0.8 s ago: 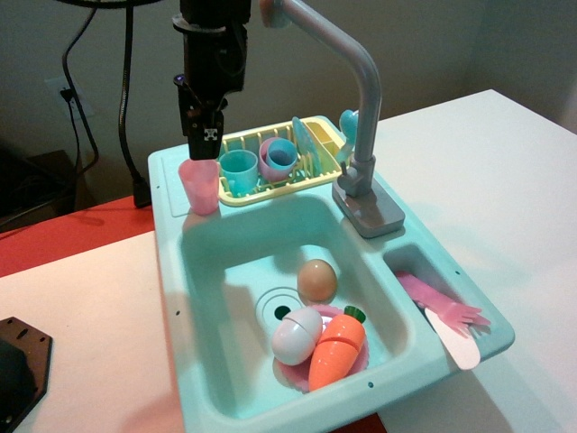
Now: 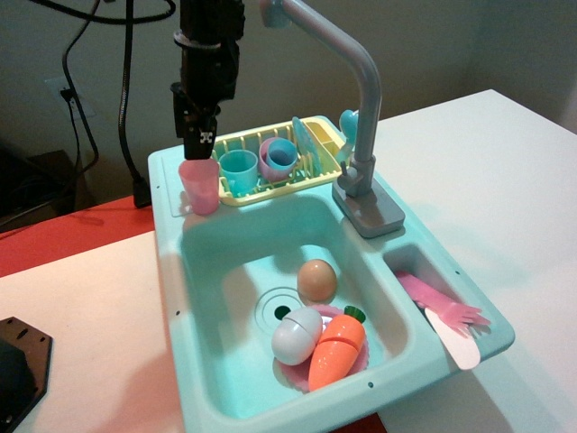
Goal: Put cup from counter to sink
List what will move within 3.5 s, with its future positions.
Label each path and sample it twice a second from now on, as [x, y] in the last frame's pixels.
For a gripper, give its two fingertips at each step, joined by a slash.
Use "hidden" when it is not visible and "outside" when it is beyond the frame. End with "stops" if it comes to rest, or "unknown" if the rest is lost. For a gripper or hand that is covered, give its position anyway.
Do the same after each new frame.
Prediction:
pink plastic cup: [200, 186] [195, 184] [193, 181] [207, 180] [253, 193] [275, 221] [280, 259] [285, 290]
black robot gripper: [199, 160]/[192, 153] [196, 172]/[188, 166] [197, 170]/[189, 167] [209, 171]/[202, 167] [256, 182]/[247, 179] [280, 213]/[269, 207] [290, 256]/[275, 247] [298, 291]/[280, 280]

